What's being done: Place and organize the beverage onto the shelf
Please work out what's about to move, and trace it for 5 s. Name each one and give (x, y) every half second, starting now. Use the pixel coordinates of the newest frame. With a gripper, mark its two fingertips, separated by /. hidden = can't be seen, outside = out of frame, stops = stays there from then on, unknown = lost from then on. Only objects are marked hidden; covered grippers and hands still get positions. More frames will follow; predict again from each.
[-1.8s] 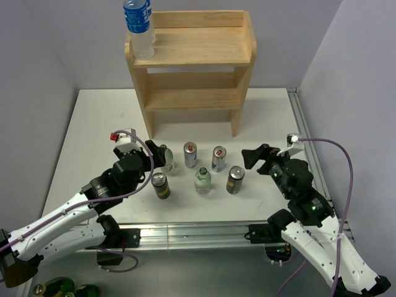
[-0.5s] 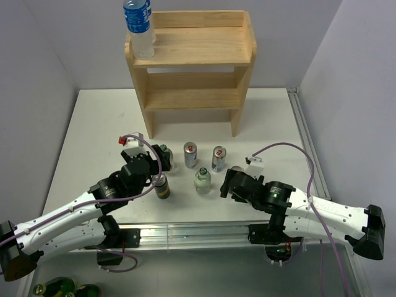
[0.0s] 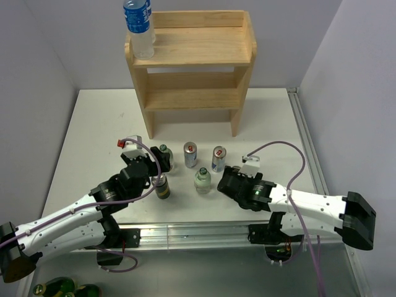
black and yellow can: (235, 180) (233, 175) (234, 174) (234, 174) (230, 167) (228, 140) (232, 111) (230, 93) (228, 85) (229, 81) (230, 79)
robot's left gripper: (149, 156)/(168, 153) (149, 159)/(168, 156) (150, 159)/(169, 155) (151, 159)/(170, 156) (151, 159)/(170, 155) (151, 148)/(171, 145) (147, 143)/(168, 140) stops
robot's right gripper: (224, 181)/(245, 186) (222, 178)/(242, 184) (225, 178)/(245, 185) (228, 177)/(241, 181) (216, 172)/(231, 176) (212, 150)/(229, 151) (226, 117)/(242, 118) (219, 96)/(235, 97) (219, 94)/(234, 95) (221, 88)/(236, 89) (222, 85)/(237, 88)

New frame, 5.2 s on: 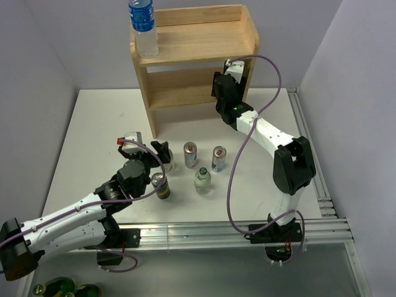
silver and blue can: (218, 159) (218, 159) (218, 159) (218, 159) (218, 159) (218, 159) (220, 158) (221, 156) (227, 132) (236, 86) (244, 37)
robot's right gripper: (221, 85)/(238, 88) (221, 83)/(239, 87) (220, 90)/(238, 94) (218, 131)/(237, 133) (217, 163)/(234, 165) (211, 167)/(228, 168) (209, 161)/(225, 163) (214, 155)/(226, 158) (216, 144)/(229, 146) (220, 72)/(238, 75) (231, 38)/(250, 39)

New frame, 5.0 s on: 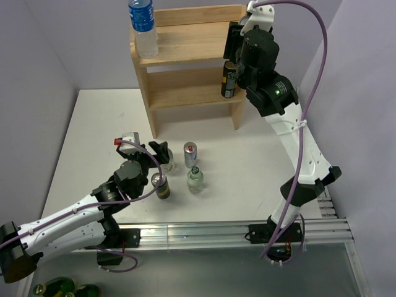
silver and blue can: (244, 37) (243, 32) (244, 32) (242, 30) stops
robot's left gripper: (145, 145)/(166, 142) (144, 145)/(165, 142) (145, 145)/(166, 142) (145, 145)/(166, 142) (145, 145)/(166, 142) (145, 145)/(166, 143) (145, 145)/(166, 143) (148, 146)/(170, 145) (178, 159)/(196, 168) (166, 162)/(187, 168) (154, 172)/(176, 172)
robot's right gripper: (231, 38)/(250, 40) (231, 34)/(249, 35) (233, 33)/(250, 35) (229, 31)/(253, 34) (227, 33)/(251, 35) (224, 42)/(248, 44) (234, 47)/(260, 51) (213, 110)/(238, 109) (226, 137)/(249, 138) (228, 145)/(251, 145) (229, 148)/(252, 148)

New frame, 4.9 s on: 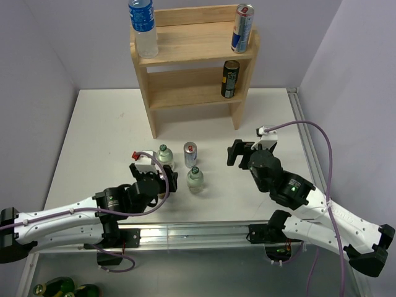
black and yellow can: (161, 186) (161, 186) (164, 188) (164, 188) (166, 187) (168, 186) (174, 165) (188, 133) (203, 101) (210, 91) (212, 87)
robot's left gripper: (155, 172)/(177, 173) (154, 176)/(175, 172) (152, 192)/(174, 189) (157, 191)/(178, 190) (161, 187)/(176, 186) (165, 186)/(178, 186) (173, 171)/(187, 172) (185, 137)/(200, 141) (201, 107)/(215, 111) (206, 96)/(220, 99) (210, 90)/(223, 93)
robot's right gripper: (229, 148)/(252, 148) (229, 151)/(252, 151) (229, 153)/(251, 153) (228, 153)/(251, 153) (228, 155)/(251, 154) (229, 156)/(251, 155) (229, 155)/(251, 154) (231, 153)/(253, 154) (237, 153)/(259, 155) stops

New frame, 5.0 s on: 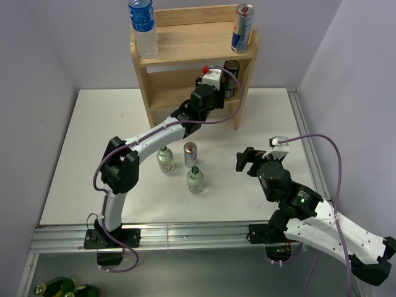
robot's left gripper: (209, 90)/(223, 93) (204, 87)/(217, 89) (206, 87)/(219, 89) (206, 86)/(221, 88) (204, 85)/(222, 88) (201, 87)/(219, 90) (192, 111)/(211, 115) (158, 140)/(178, 141) (153, 156)/(173, 155) (158, 157)/(177, 155) (159, 156)/(177, 155)
robot's right gripper: (237, 153)/(259, 155) (236, 153)/(258, 155) (235, 154)/(257, 155) (235, 155)/(257, 156) (235, 156)/(257, 157) (234, 155)/(256, 156) (233, 155)/(255, 156) (230, 158)/(251, 159) stops

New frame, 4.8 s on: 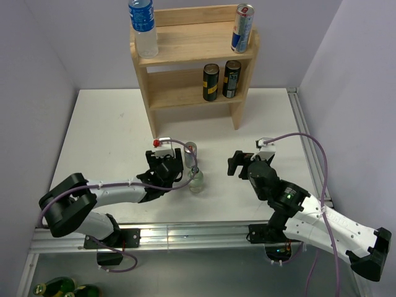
robot's left gripper: (159, 156)/(177, 155) (160, 155)/(176, 153) (161, 152)/(176, 150) (161, 151)/(176, 149) (158, 148)/(173, 147) (162, 104)/(179, 103) (158, 87)/(176, 86) (149, 85)/(166, 84) (150, 87)/(166, 85) (150, 86)/(168, 84) (150, 85)/(170, 82)

